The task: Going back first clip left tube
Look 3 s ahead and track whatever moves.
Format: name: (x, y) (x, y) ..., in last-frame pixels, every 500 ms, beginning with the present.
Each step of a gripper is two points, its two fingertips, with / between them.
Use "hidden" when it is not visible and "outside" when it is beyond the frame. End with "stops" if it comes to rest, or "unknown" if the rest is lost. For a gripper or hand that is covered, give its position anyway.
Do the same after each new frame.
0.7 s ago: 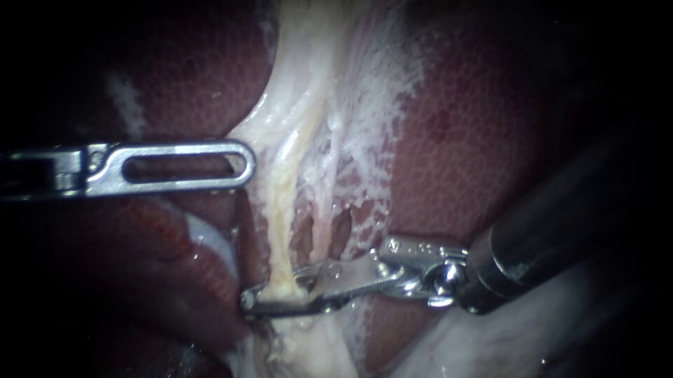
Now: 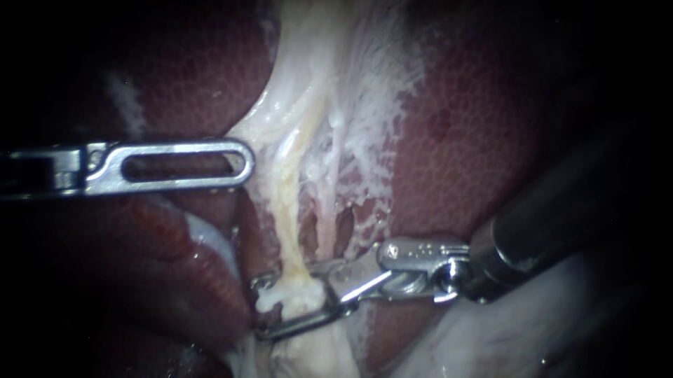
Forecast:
white surgical clip: (288, 294) (292, 288) (291, 290) (291, 291) (293, 291) (297, 291) (302, 291)
pale gallbladder with duct and artery: (302, 141) (303, 139) (302, 141) (302, 142) (304, 143) (309, 146) (314, 149)
left gripper: (254, 163)/(252, 168) (254, 162)/(252, 167) (254, 162)/(252, 167) (254, 162)/(252, 167) (259, 165)/(257, 170) (271, 173)/(268, 179) (283, 182)/(280, 187)
right gripper: (254, 283)/(260, 335) (260, 266)/(264, 328) (313, 240)/(321, 304) (369, 206)/(379, 276) (408, 181)/(418, 256) (416, 176)/(426, 251) (424, 170)/(434, 247)

